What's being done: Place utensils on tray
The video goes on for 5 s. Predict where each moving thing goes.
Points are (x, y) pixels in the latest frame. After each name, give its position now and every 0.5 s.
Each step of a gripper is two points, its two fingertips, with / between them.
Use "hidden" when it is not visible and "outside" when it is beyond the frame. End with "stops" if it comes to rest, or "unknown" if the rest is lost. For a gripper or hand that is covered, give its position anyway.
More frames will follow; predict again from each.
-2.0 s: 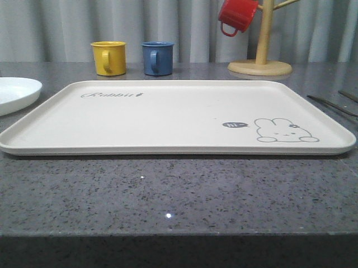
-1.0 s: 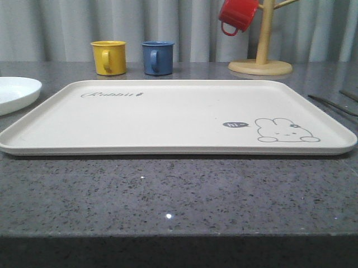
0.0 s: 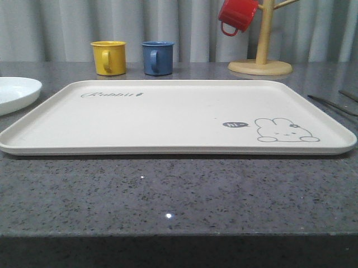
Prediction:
white plate: (17, 95) (17, 95) (17, 95) (17, 95) (17, 95) (19, 94) (70, 70) (118, 105) (119, 116) stops
robot's left gripper: outside outside outside outside outside outside (13, 45)/(14, 45) (81, 89)/(82, 89) (58, 59)/(75, 58) outside outside

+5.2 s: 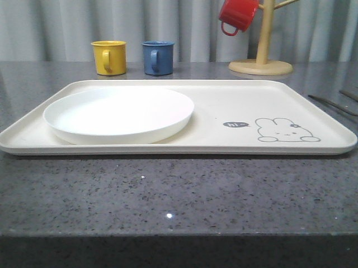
metal fork: (334, 106) (334, 106) (334, 106) (334, 92) (295, 101) (254, 111) (229, 117) stops
pair of metal chopsticks: (350, 95) hidden hidden hidden hidden hidden (350, 95) (350, 95) (350, 95) (340, 97) (313, 100)
robot's right gripper: outside outside (343, 113)/outside (352, 104)/(357, 104) (272, 60)/(277, 61) (228, 103)/(233, 104) (220, 90)/(238, 93) outside outside outside outside

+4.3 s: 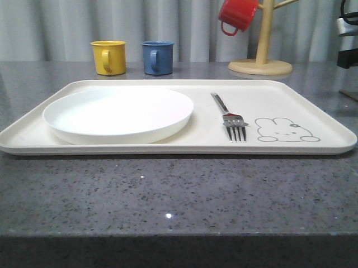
pair of metal chopsticks: (350, 95) (323, 98) (297, 101) (270, 104) (267, 109) (264, 113) (262, 117) stops
robot's right gripper: outside outside (349, 83)/outside (269, 93)/(279, 95) (260, 110)/(271, 112) (265, 91)/(284, 93) (332, 43)/(355, 42) outside outside outside outside

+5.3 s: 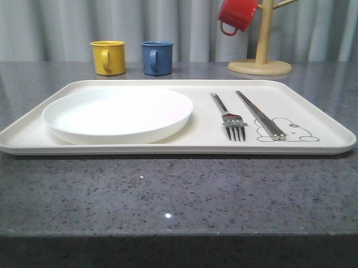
metal spoon: hidden (351, 69) (326, 83) (300, 103) (299, 114) stops
robot's right gripper: outside outside (318, 73)/(323, 74) (290, 94)/(294, 95) (290, 102)/(297, 104) (282, 97)/(304, 101) (292, 37)/(315, 39) outside outside outside outside

